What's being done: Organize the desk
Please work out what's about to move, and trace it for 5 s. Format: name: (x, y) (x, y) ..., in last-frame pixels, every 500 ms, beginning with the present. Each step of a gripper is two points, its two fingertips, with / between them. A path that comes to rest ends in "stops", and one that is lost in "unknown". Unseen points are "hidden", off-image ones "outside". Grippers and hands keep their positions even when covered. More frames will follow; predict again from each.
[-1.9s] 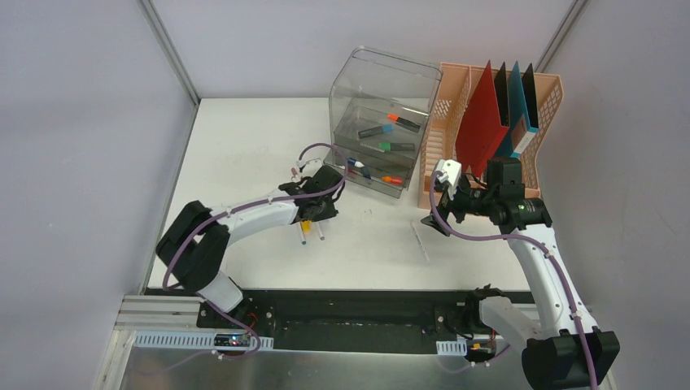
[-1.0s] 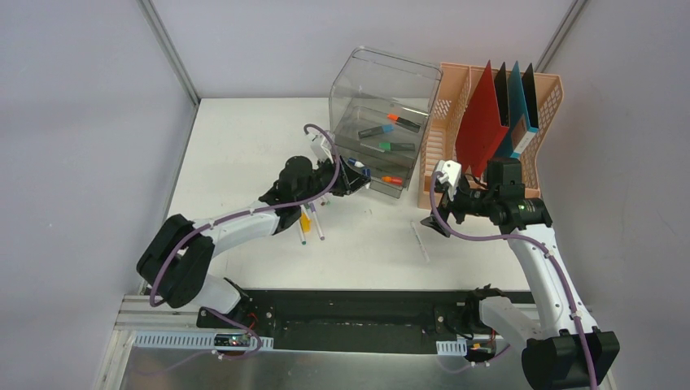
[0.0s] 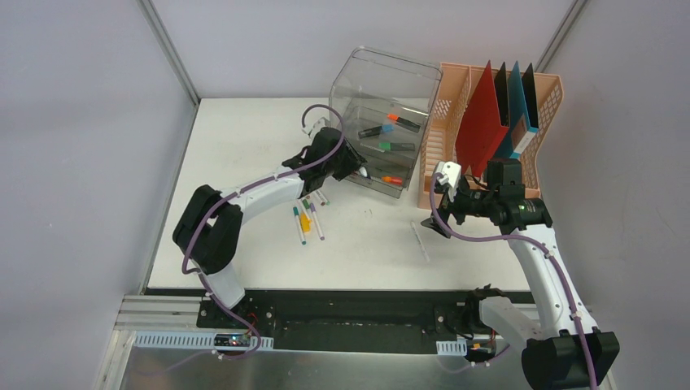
robot's left gripper: (357, 166)/(366, 161) (360, 167)/(374, 164) (346, 176)/(362, 185) (320, 193)/(340, 205) (304, 213)/(324, 222) (295, 221)/(316, 223) (300, 217)/(305, 216) (302, 219)/(308, 218) (302, 219)/(307, 218) (299, 222)/(305, 221) (302, 223)/(309, 223)

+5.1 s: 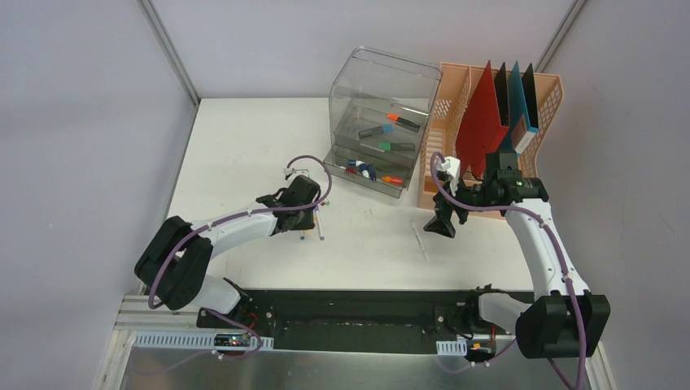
small yellow bottle: (307, 224) hidden hidden hidden hidden hidden hidden hidden (333, 223) (360, 191) (375, 164)
purple-capped white marker: (317, 221) (321, 221) (327, 219) (333, 216) stops
robot's left gripper: (303, 223)/(309, 223) (306, 223)/(312, 224) (308, 225)/(317, 227) (309, 225)/(317, 228) (307, 226)/(315, 228) (310, 229)/(317, 232) (312, 234)/(321, 238) (318, 234)/(323, 236) (325, 232)/(330, 234) (358, 199)/(362, 201) (376, 170)/(379, 169)

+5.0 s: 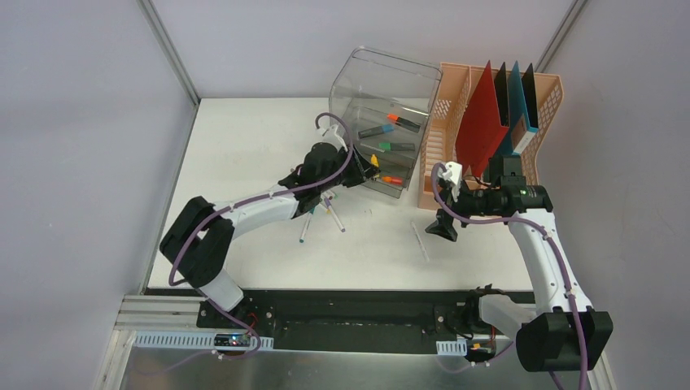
small yellow bottle: (375, 164) (387, 173) (384, 176) hidden hidden hidden hidden hidden hidden hidden hidden
smoky plastic drawer with small bottles: (370, 166) (370, 166) (370, 166) (370, 166) (370, 166) (370, 166) (372, 161) (377, 150) (381, 145) stops
robot's left gripper: (376, 170)/(379, 169) (380, 173)/(392, 166) (372, 183)/(381, 182) (348, 197)/(357, 199) (308, 213)/(326, 222) (299, 223)/(320, 232) (289, 227)/(312, 234) (286, 228)/(310, 234) (286, 228)/(309, 233) (291, 227)/(314, 232) (308, 218)/(328, 222)
robot's right gripper: (426, 229)/(435, 200) (427, 230)/(435, 200) (426, 232)/(434, 201) (426, 233)/(432, 203) (416, 235)/(418, 203) (378, 220)/(377, 205) (367, 197)/(367, 197) (372, 186)/(381, 163) (375, 188)/(386, 162) (373, 201)/(383, 172) (403, 210)/(414, 180)

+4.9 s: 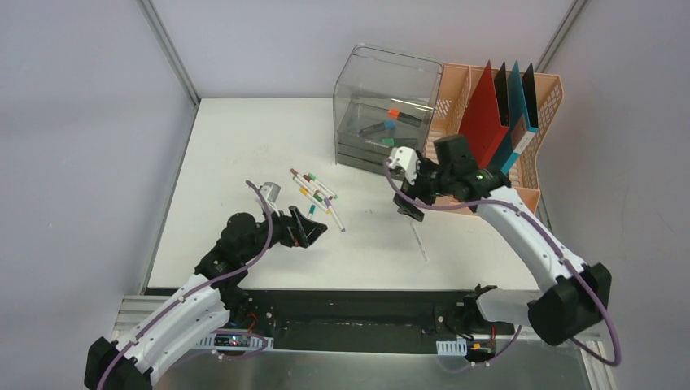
smoky plastic drawer: (378, 155) (378, 155) (378, 155) (378, 155) (378, 155) (378, 156) (376, 159) (375, 161) (369, 172) stops
robot's left gripper: (305, 221)/(325, 225) (327, 208)/(346, 208) (349, 192)/(365, 189) (366, 185)/(377, 177) (370, 175)/(377, 169) (372, 168)/(376, 164) (373, 166)/(376, 163) (371, 167)/(371, 167) (358, 185)/(359, 184) (347, 196)/(354, 191) (316, 186)/(335, 186)
robot's right gripper: (398, 210)/(408, 180) (426, 207)/(443, 178) (429, 208)/(446, 181) (429, 210)/(446, 184) stops

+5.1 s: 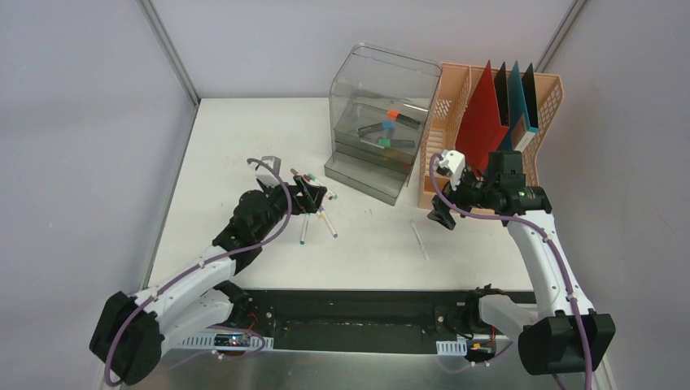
teal-capped white marker: (305, 226) (305, 226) (305, 226) (305, 226) (305, 226) (307, 225) (315, 223) (322, 220) (334, 213) (350, 200) (366, 186)
robot's left gripper: (299, 185)/(325, 187) (285, 207)/(312, 210) (288, 219)/(316, 221) (290, 216)/(316, 218) (300, 219)/(311, 221) (306, 221)/(310, 223) (302, 223)/(304, 224) (308, 221)/(310, 221) (336, 211)/(338, 211) (357, 193)/(358, 193) (368, 174)/(370, 170)

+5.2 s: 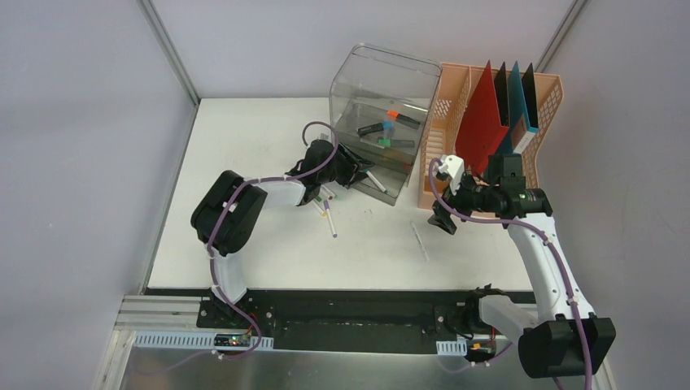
robot's left gripper: (368, 173)/(374, 163) (359, 171)/(366, 162) (324, 177)/(343, 174) (308, 195)/(330, 197) (299, 212)/(320, 211) (298, 217)/(319, 216) (297, 217)/(318, 216) (297, 220)/(318, 218) (297, 225)/(317, 223) (296, 230)/(317, 227) (297, 232)/(317, 230)
robot's right gripper: (429, 220)/(443, 192) (428, 220)/(442, 192) (427, 223)/(439, 196) (419, 243)/(428, 216) (417, 250)/(425, 224) (417, 250)/(423, 232) (418, 245)/(420, 239) (417, 242)/(418, 240) (415, 243)/(416, 240) (412, 231)/(413, 229) (404, 191)/(404, 189)

